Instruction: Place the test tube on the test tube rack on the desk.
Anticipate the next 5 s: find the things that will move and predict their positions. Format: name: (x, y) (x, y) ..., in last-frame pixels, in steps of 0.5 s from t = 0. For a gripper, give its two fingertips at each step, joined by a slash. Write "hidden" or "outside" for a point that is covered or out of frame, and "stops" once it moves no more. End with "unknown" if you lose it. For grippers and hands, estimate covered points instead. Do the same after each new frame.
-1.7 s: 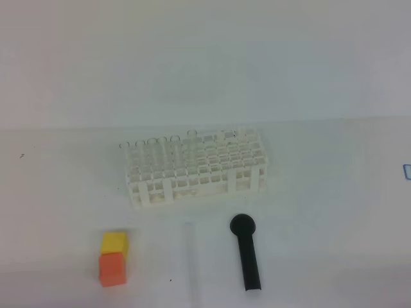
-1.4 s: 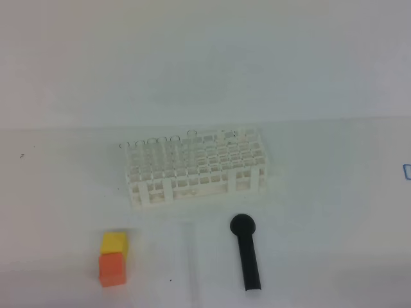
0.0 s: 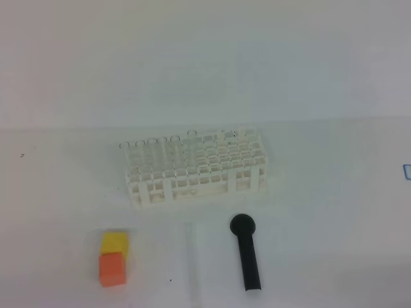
left gripper: outside outside outside outside (72, 193)/(66, 194) (79, 183)/(73, 184) (83, 178)/(77, 179) (113, 184)/(105, 188) (149, 219)/(132, 228) (174, 253)/(151, 260) (200, 287)/(170, 293)
right gripper: outside outside outside outside outside outside outside (403, 77)/(407, 66) (374, 102)/(379, 92) (353, 129)/(358, 119) (331, 156)/(336, 146)

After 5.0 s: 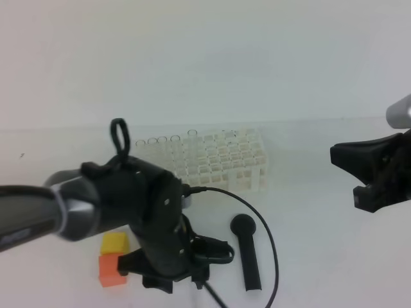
clear glass test tube: (192, 268) (192, 268) (189, 268) (205, 237) (222, 206) (232, 179) (251, 185) (237, 183) (232, 183) stops
left gripper: (200, 287)/(170, 293) (206, 293)/(178, 296) (195, 299)/(182, 298) (207, 265)/(200, 269) (219, 230)/(218, 239) (227, 203)/(232, 214) (244, 202)/(251, 219) (236, 201)/(242, 219) stops
right gripper: (331, 156)/(336, 146) (331, 156)/(336, 146) (331, 156)/(336, 146) (343, 145)/(348, 134) (355, 133)/(361, 122) (363, 126)/(369, 114) (360, 129)/(367, 117) (308, 149)/(312, 136) (280, 155)/(287, 136) (262, 156)/(273, 129) (248, 154)/(260, 123)

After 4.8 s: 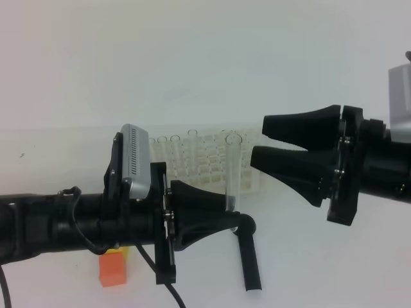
clear glass test tube: (233, 184) (233, 184) (233, 184) (233, 184) (234, 181) (257, 171) (285, 158) (297, 153) (298, 153) (298, 153) (298, 157)
left gripper: (234, 201)/(240, 219) (234, 201)/(240, 219) (234, 201)/(240, 219) (233, 200)/(239, 218) (235, 201)/(240, 220) (235, 200)/(240, 215) (235, 198)/(238, 209) (207, 170)/(211, 185) (107, 124)/(108, 134) (18, 79)/(13, 82) (28, 96)/(21, 99)
right gripper: (252, 157)/(264, 125) (237, 161)/(249, 129) (220, 173)/(231, 141) (217, 172)/(225, 149) (218, 166)/(224, 149) (240, 155)/(246, 139) (266, 144)/(274, 127) (277, 140)/(285, 122) (278, 140)/(286, 122) (278, 140)/(286, 122) (278, 144)/(286, 126)

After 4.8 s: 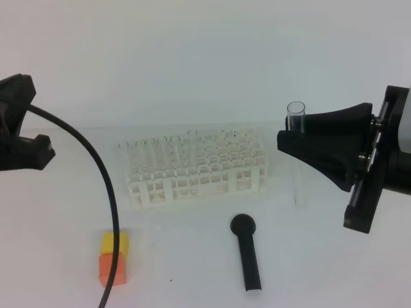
clear glass test tube: (298, 153) (299, 162) (299, 164) (299, 164) (299, 164) (298, 164) (289, 165) (256, 157) (227, 107) (220, 133) (199, 133)
left gripper: (28, 78)/(22, 80) (27, 124)/(20, 127) outside (11, 272)/(6, 275) (3, 273)/(1, 277) stops
right gripper: (278, 140)/(286, 122) (277, 150)/(285, 131) (277, 151)/(284, 133) (277, 152)/(284, 133) (277, 152)/(284, 133) (277, 151)/(285, 133) (270, 146)/(281, 131) (234, 137)/(249, 126) (217, 75)/(233, 72) (211, 107)/(225, 103) (187, 108)/(200, 102)

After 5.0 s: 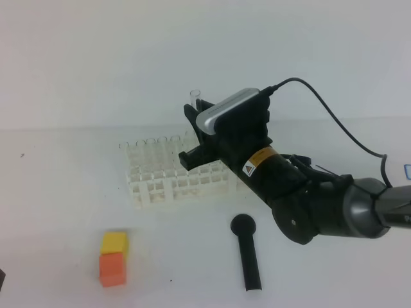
clear glass test tube: (199, 133) (199, 145) (198, 145) (199, 146) (201, 151) (204, 155) stops
right gripper: (187, 108)/(200, 102) (187, 122)/(199, 116) (187, 121)/(198, 116) (188, 118)/(201, 113) (195, 103)/(212, 97) (203, 88)/(223, 80) (235, 72)/(249, 66) (276, 80)/(283, 72) (286, 77)/(294, 69) (309, 67)/(317, 60) (348, 71)/(356, 64)

